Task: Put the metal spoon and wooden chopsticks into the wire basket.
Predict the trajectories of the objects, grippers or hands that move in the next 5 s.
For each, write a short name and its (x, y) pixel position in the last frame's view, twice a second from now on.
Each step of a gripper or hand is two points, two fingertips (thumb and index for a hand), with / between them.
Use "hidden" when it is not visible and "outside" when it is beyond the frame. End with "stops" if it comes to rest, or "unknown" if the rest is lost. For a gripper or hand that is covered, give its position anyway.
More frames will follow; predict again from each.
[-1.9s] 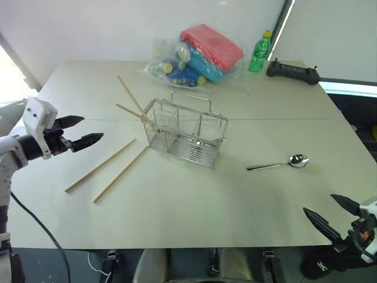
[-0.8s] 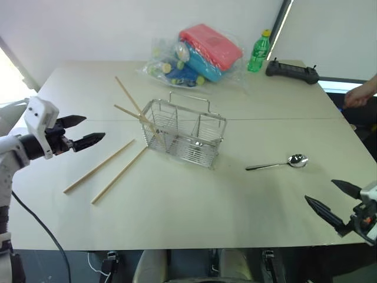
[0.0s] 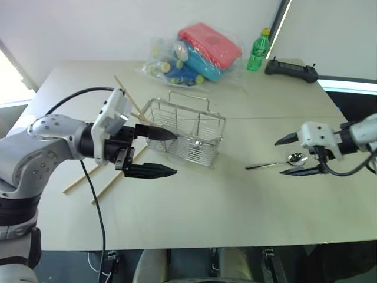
metal spoon: (279, 163) (272, 159) (271, 159) (270, 159) (258, 143) (224, 90) (197, 67) (199, 102) (201, 130) (197, 129) (205, 129)
left gripper: (177, 137)/(177, 172) (180, 146)/(182, 184) (180, 141)/(181, 179) (179, 137)/(180, 174) (175, 124)/(178, 160) (168, 107)/(173, 141) (165, 96)/(171, 130) (165, 92)/(172, 126) (166, 88)/(173, 123) (90, 64)/(104, 89) (117, 112)/(126, 131)
right gripper: (274, 144)/(279, 173) (273, 149)/(279, 172) (270, 153)/(274, 166) (268, 156)/(269, 161) (255, 143)/(256, 146) (223, 94)/(222, 98) (199, 70)/(195, 75) (211, 72)/(197, 82) (226, 74)/(206, 89) (266, 127)/(263, 161) (258, 135)/(250, 169)
human hand: outside (342, 105)/(346, 110) (345, 108)/(350, 113) (348, 112)/(354, 117) (353, 112)/(358, 118) outside (358, 121)/(363, 124) (355, 122)/(360, 123) (353, 123)/(359, 123) (357, 113)/(362, 117) (364, 127)/(370, 129)

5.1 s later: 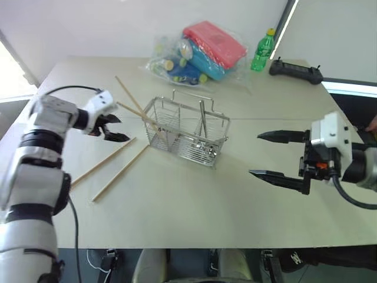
wooden chopstick: (100, 164) (99, 164) (94, 154) (85, 38) (157, 18) (169, 42) (173, 114) (161, 130) stops
left gripper: (122, 121)/(130, 139) (125, 130)/(133, 143) (127, 137)/(130, 139) (77, 0)/(80, 0) (152, 0)/(156, 0) (169, 0)/(173, 0) (172, 7)/(192, 14) (109, 0)/(133, 0) (100, 97)/(115, 112) (125, 132)/(138, 149) (137, 141)/(151, 156)
right gripper: (257, 137)/(248, 171) (259, 139)/(246, 173) (255, 151)/(246, 186) (255, 153)/(246, 187) (252, 147)/(243, 182) (255, 145)/(244, 177) (256, 143)/(244, 175) (256, 140)/(244, 172) (252, 143)/(239, 173) stops
human hand: (365, 130)/(372, 131) outside outside (353, 127)/(358, 129) (351, 120)/(360, 123) (358, 123)/(366, 124) (358, 123)/(366, 125) (356, 122)/(364, 124) (360, 124)/(367, 125) (356, 121)/(365, 123) (356, 119)/(365, 122)

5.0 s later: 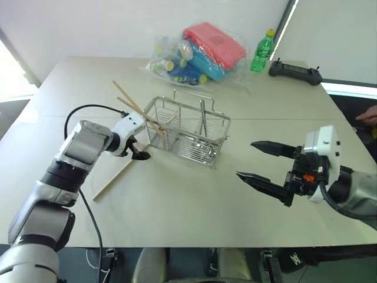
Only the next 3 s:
wooden chopstick: (120, 173) (115, 167) (78, 152) (95, 10) (165, 41) (170, 83) (171, 100)
left gripper: (137, 141)/(151, 156) (141, 146)/(144, 149) (96, 125)/(98, 127) (78, 0)/(82, 0) (160, 0)/(167, 0) (154, 0)/(176, 0) (135, 0)/(164, 0)
right gripper: (250, 144)/(236, 173) (250, 149)/(237, 177) (251, 150)/(239, 180) (249, 143)/(239, 173) (251, 144)/(239, 174) (253, 142)/(240, 172) (255, 141)/(243, 170)
human hand: (356, 119)/(365, 122) (358, 120)/(366, 123) (356, 121)/(366, 124) (361, 124)/(370, 127) (355, 120)/(364, 124) stops

